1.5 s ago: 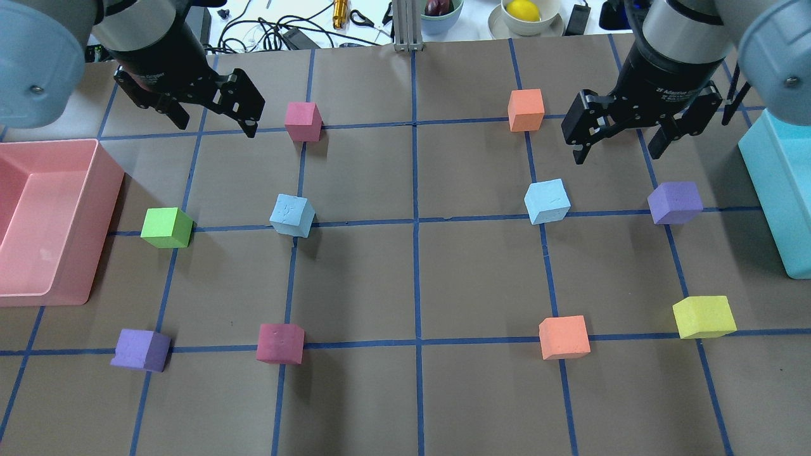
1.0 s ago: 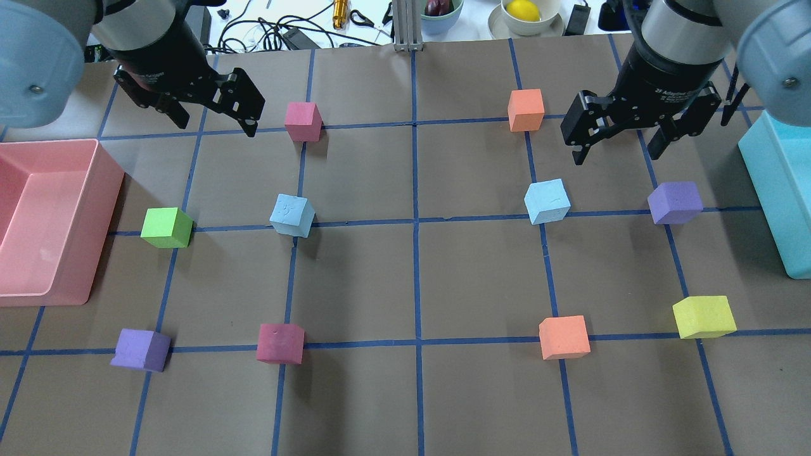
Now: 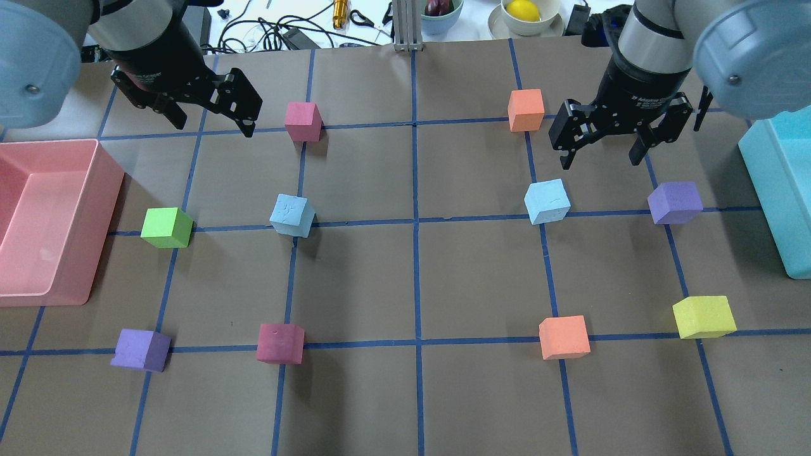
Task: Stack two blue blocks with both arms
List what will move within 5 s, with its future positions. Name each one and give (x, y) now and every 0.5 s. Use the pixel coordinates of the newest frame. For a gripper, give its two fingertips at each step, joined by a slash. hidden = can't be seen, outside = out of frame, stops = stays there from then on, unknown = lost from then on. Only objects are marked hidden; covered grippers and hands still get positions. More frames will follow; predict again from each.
light blue block: (293, 215) (293, 215) (293, 215) (293, 215) (293, 215) (293, 215) (292, 216) (292, 217) (292, 213) (290, 206) (289, 178)
light blue block: (547, 201) (547, 201) (547, 201) (547, 201) (547, 201) (535, 171) (490, 137) (442, 128) (417, 141) stops
robot's left gripper: (188, 126)/(251, 133) (200, 143)/(259, 149) (236, 178)/(286, 184) (257, 200)/(301, 206) (266, 209)/(308, 214) (269, 214)/(311, 219) (272, 220)/(311, 224) (281, 220)/(304, 223) (280, 217)/(303, 220) (277, 202)/(300, 204) (276, 177)/(300, 179)
robot's right gripper: (567, 163)/(630, 160) (543, 150)/(595, 148) (531, 169)/(578, 166) (527, 191)/(572, 187) (526, 203)/(566, 199) (526, 176)/(554, 174) (467, 130)/(494, 130) (418, 126)/(443, 129) (408, 139)/(432, 142) (406, 135)/(430, 138) (404, 134)/(432, 137)

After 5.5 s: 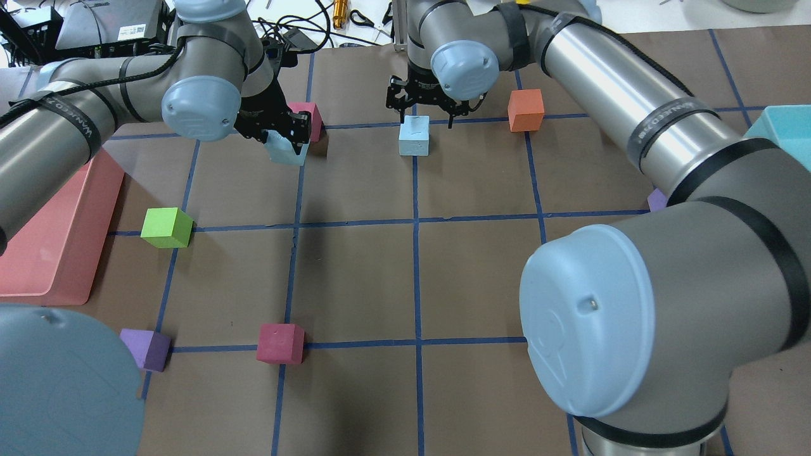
light blue block: (288, 146) (324, 130) (361, 114) (387, 110) (402, 117) (409, 120) (412, 121) (412, 122) (413, 119) stops
robot's left gripper: (275, 149)/(299, 151) (301, 124)/(326, 125) (346, 109)/(371, 109) (380, 115)/(404, 113) (394, 123)/(418, 120) (397, 124)/(421, 121) (400, 124)/(423, 121) (401, 125)/(425, 123) (394, 124)/(436, 119) (365, 107)/(411, 103) (284, 93)/(338, 96)
robot's right gripper: (408, 119)/(451, 124) (459, 111)/(508, 116) (526, 158)/(584, 160) (548, 178)/(612, 180) (559, 196)/(627, 197) (561, 206)/(630, 205) (558, 201)/(627, 200) (556, 196)/(625, 195) stops

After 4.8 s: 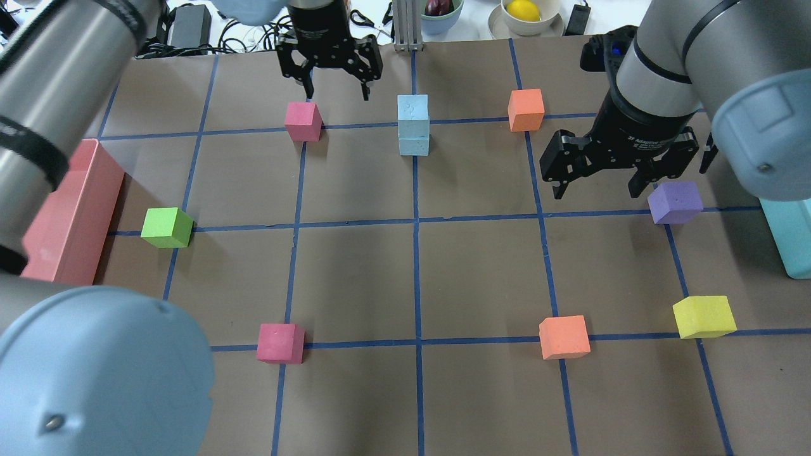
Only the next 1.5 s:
robot's left gripper: (314, 97)/(365, 98) (241, 110)/(301, 115) (214, 129)/(277, 135) (198, 137)/(262, 143)

